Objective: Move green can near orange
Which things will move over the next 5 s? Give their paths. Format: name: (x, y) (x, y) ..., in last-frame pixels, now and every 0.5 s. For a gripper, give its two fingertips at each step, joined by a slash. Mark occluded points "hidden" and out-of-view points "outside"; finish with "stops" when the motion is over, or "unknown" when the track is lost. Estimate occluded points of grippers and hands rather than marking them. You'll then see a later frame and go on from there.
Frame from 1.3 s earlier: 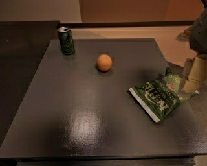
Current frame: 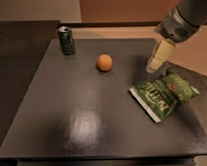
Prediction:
robot gripper: (150, 70)/(156, 30) (136, 61)/(144, 25) (122, 52)/(133, 20) (107, 45)/(119, 16) (93, 43)/(105, 15) (84, 45)/(98, 19) (76, 47)/(90, 22) (71, 47)/(84, 23) (66, 47)/(79, 24) (62, 46)/(75, 25) (63, 42)/(73, 26)

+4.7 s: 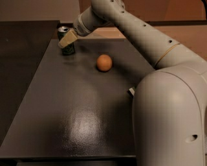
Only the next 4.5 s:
green soda can: (66, 41) (70, 38) (73, 35) (86, 36) (98, 38) (105, 41) (111, 45) (113, 46) stops
robot gripper: (60, 46)/(73, 25) (64, 41)/(73, 27) (68, 35)/(72, 29) (81, 36)/(84, 29) (93, 38)/(97, 31) (100, 41)/(103, 35) (106, 45)/(110, 38) (108, 47)/(111, 40) (107, 47)/(111, 40) (103, 52)/(114, 36)

